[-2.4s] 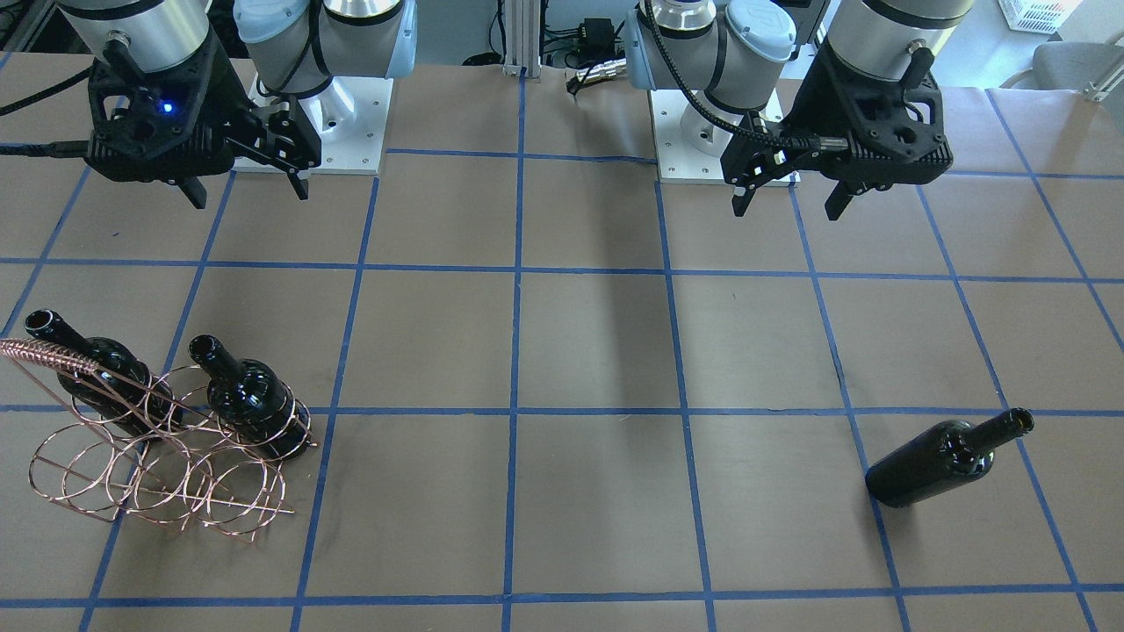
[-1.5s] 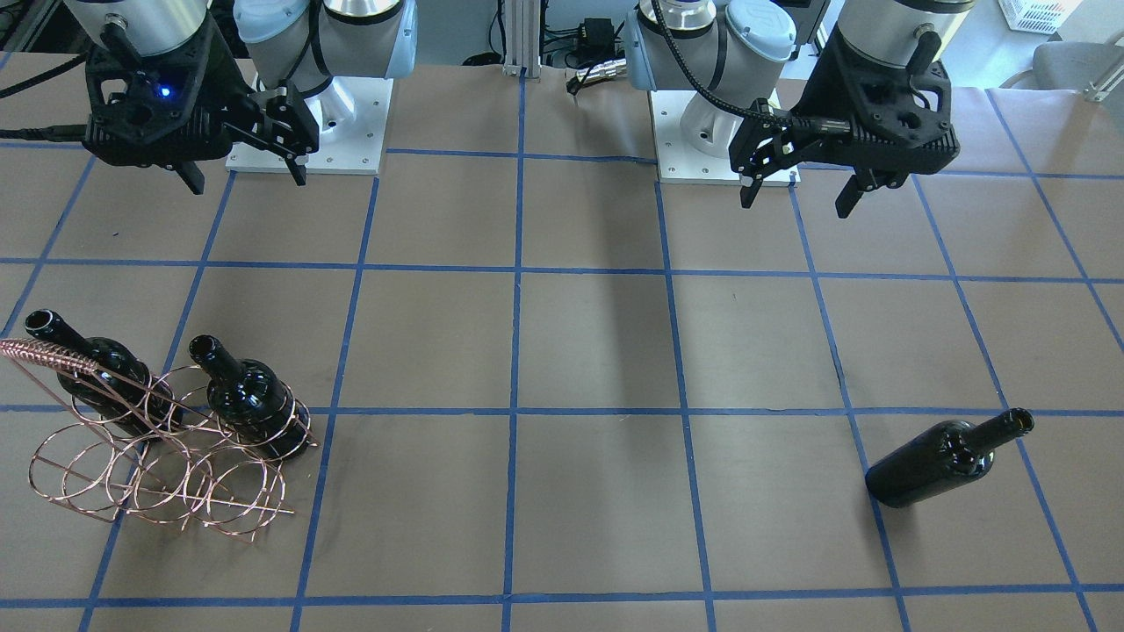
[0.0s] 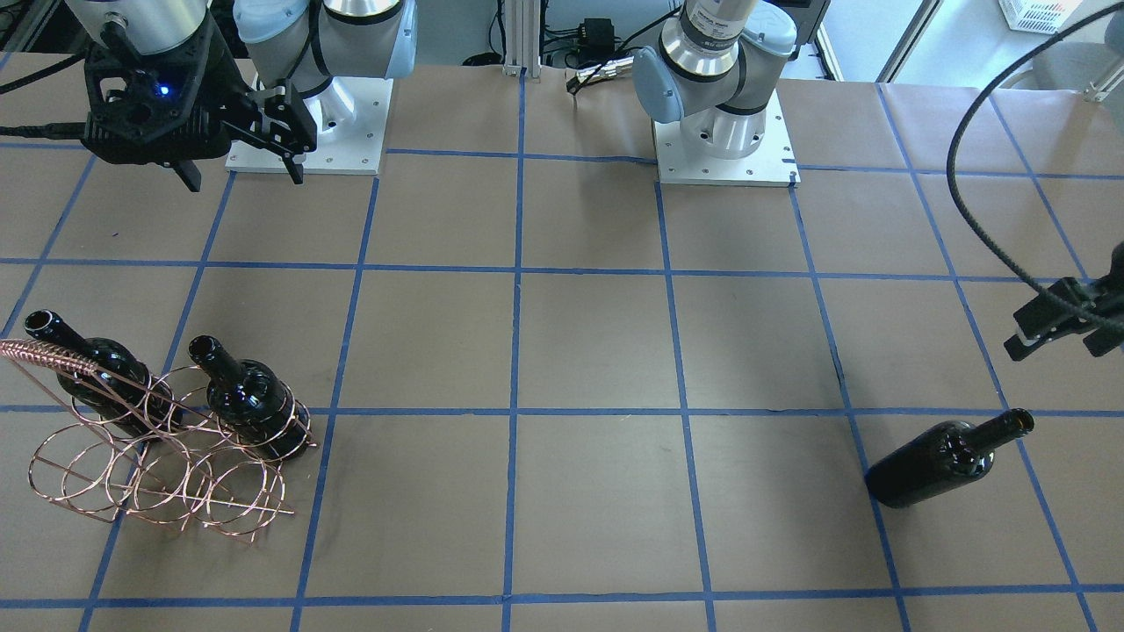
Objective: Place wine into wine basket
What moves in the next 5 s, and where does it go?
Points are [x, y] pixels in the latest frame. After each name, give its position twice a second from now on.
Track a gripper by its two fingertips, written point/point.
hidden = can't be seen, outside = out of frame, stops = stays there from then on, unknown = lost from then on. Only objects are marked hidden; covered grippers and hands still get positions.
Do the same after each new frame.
dark wine bottle: [940, 462] [940, 462] [940, 462] [940, 462] [940, 462] [940, 462] [871, 433] [770, 390] [670, 347] [623, 326] [584, 307]
robot's left gripper: [1085, 349]/[1012, 353] [1039, 397]/[965, 398] [1032, 412]/[961, 411] [1035, 427]/[968, 427] [1031, 428]/[969, 429] [1017, 431]/[978, 432] [1007, 420]/[980, 421] [855, 371]/[828, 375] [713, 299]/[686, 305] [626, 266]/[602, 272] [595, 257]/[572, 265]

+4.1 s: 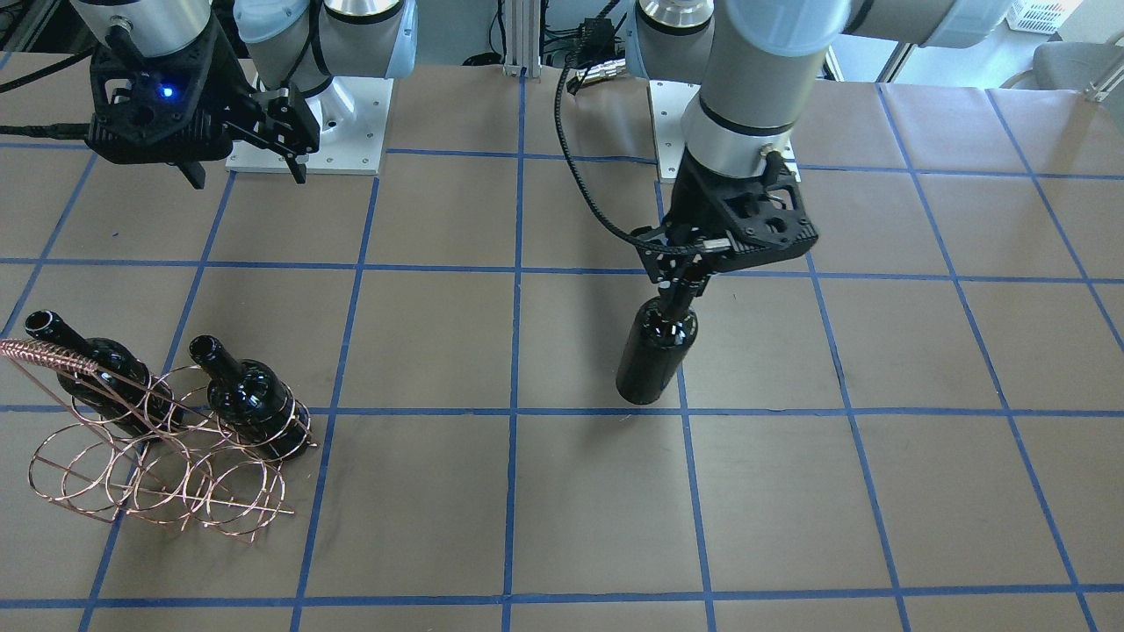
dark wine bottle: [659, 342] [619, 324] [579, 305] [556, 292] stops
robot's left gripper: [699, 294]/[672, 299] [620, 263]/[595, 270] [592, 255]/[568, 263] [571, 243]/[548, 252] [569, 239]/[547, 248] [574, 239]/[552, 249] [568, 235]/[546, 245] [566, 235]/[544, 245] [566, 235]/[544, 244] [565, 234]/[543, 244] [579, 225]/[527, 247]

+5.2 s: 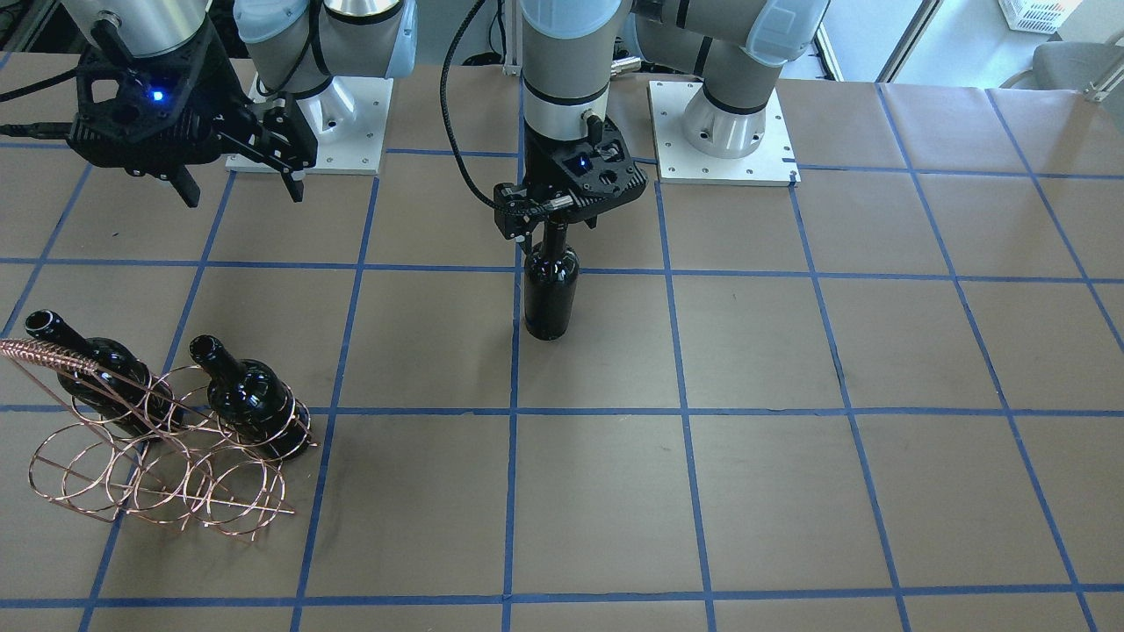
robot's left gripper: [585, 225]/[526, 249] [656, 247]/[584, 257] [912, 230]/[829, 228] [1003, 195]/[915, 198] [997, 178]/[912, 182] [996, 174]/[912, 178] stops
robot's right gripper: [294, 195]/[196, 199] [292, 196]/[194, 200] [316, 193]/[221, 197] [427, 190]/[335, 195] [540, 178]/[459, 186] [578, 182]/[502, 185] [592, 217]/[517, 221] [582, 224]/[515, 227] [582, 226]/[528, 230] [580, 231]/[537, 234] [575, 235]/[541, 237]

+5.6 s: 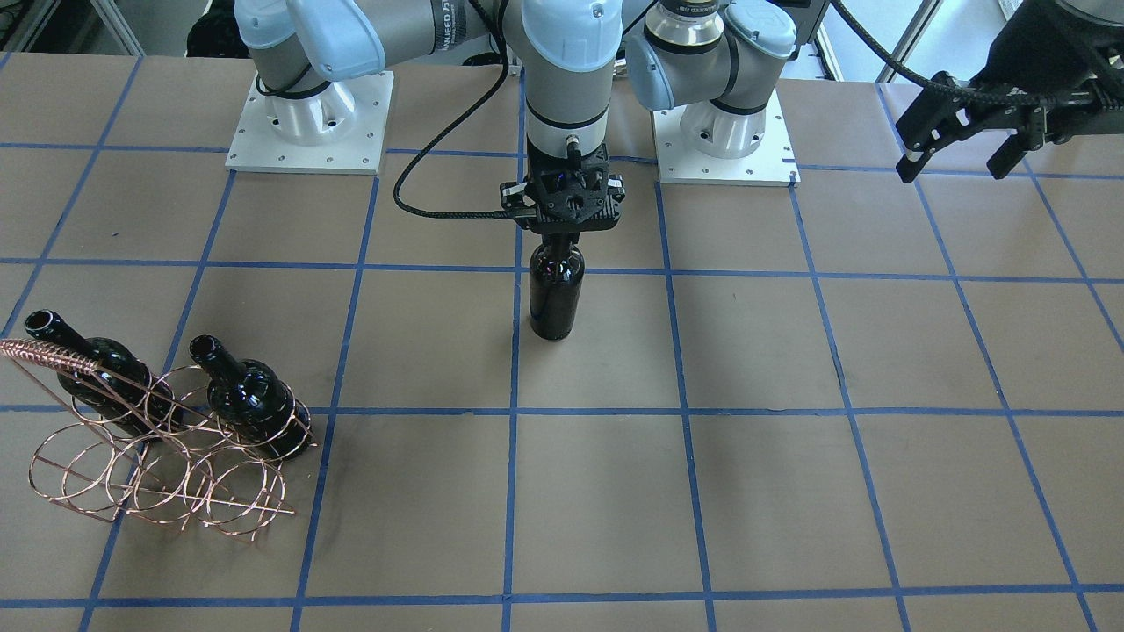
dark wine bottle: [555, 284] [490, 274] [425, 263] [360, 252] [261, 252] [172, 263] [128, 304] [129, 337] [133, 357] [139, 363] [145, 369]
robot's left gripper: [988, 174]/[904, 177] [986, 174]/[903, 178] [962, 177]/[878, 180] [830, 187]/[746, 195] [805, 195]/[717, 200] [848, 198]/[759, 201] stops
robot's right gripper: [571, 236]/[546, 238] [558, 244]/[532, 247] [488, 228]/[459, 231] [363, 191]/[331, 194] [261, 179]/[226, 182] [137, 185]/[99, 188] [90, 231]/[51, 235] [87, 275]/[48, 280] [90, 294]/[52, 299] [98, 306]/[60, 311] [104, 315]/[68, 321]

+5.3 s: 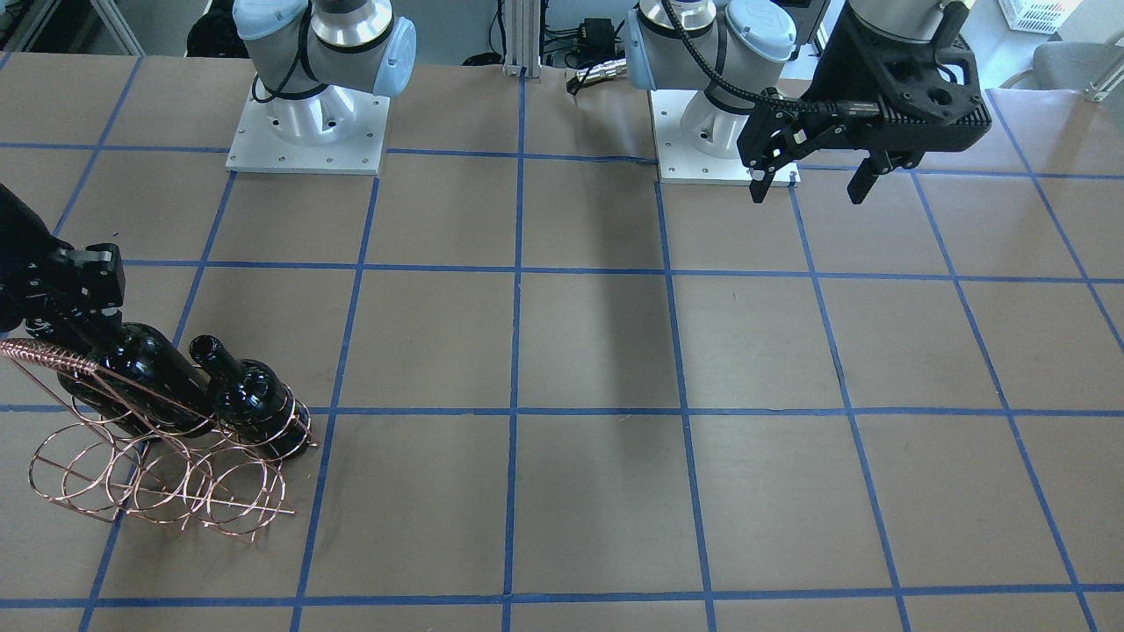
dark wine bottle: [149, 372] [156, 378] [162, 385] [165, 389] stops
robot's right gripper: [109, 321]/[73, 327] [121, 332]/[87, 338] [128, 341]/[94, 347] [134, 352]/[102, 358] [139, 358]/[107, 364] [135, 337]/[70, 348] [144, 253]/[34, 265] [248, 216]/[143, 216] [290, 213]/[187, 213] [318, 215]/[218, 227] [317, 221]/[218, 228]

